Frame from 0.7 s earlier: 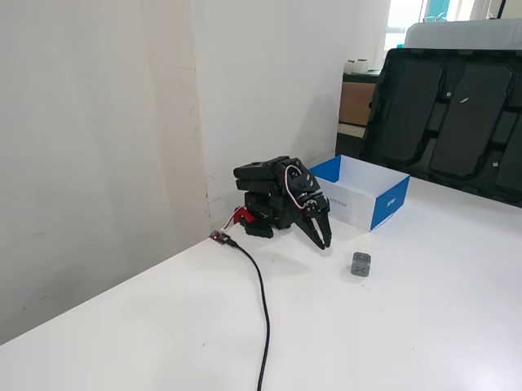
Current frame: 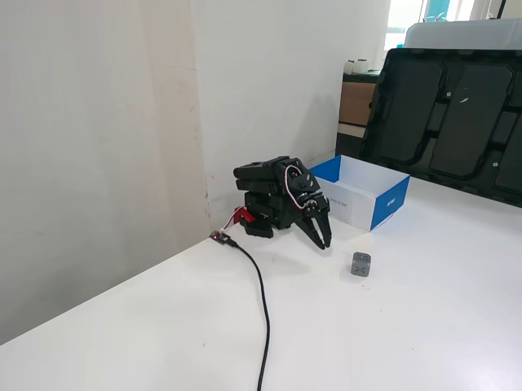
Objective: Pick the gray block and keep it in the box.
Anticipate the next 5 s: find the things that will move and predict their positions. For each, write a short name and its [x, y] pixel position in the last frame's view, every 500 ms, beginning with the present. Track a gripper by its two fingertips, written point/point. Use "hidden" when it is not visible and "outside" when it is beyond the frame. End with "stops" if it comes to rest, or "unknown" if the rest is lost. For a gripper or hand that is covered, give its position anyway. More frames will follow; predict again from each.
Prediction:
gray block: [360, 264] [360, 264] [360, 264] [360, 264] [360, 264] [360, 264] [360, 264] [360, 264] [360, 264] [360, 264] [378, 241]
gripper: [326, 249]/[326, 249] [326, 249]/[326, 249] [327, 248]/[327, 248] [331, 245]/[331, 245] [337, 239]/[339, 239] [341, 244]/[359, 241] [346, 251]/[368, 251] [349, 258]/[372, 259] [352, 263]/[373, 265] [355, 265]/[368, 265] [374, 242]/[387, 240]

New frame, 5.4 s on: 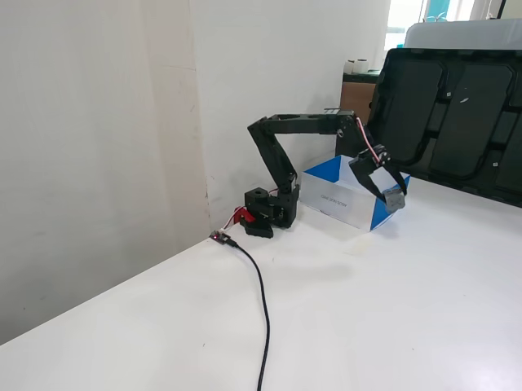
gray block: [394, 199] [380, 170] [363, 158] hidden hidden hidden hidden hidden hidden hidden hidden
gripper: [387, 205]/[400, 200] [372, 171]/[380, 164] [358, 163]/[364, 156] [358, 165]/[366, 157] [372, 191]/[372, 191] [344, 234]/[344, 234] [338, 241]/[338, 241] [333, 245]/[333, 245] stops

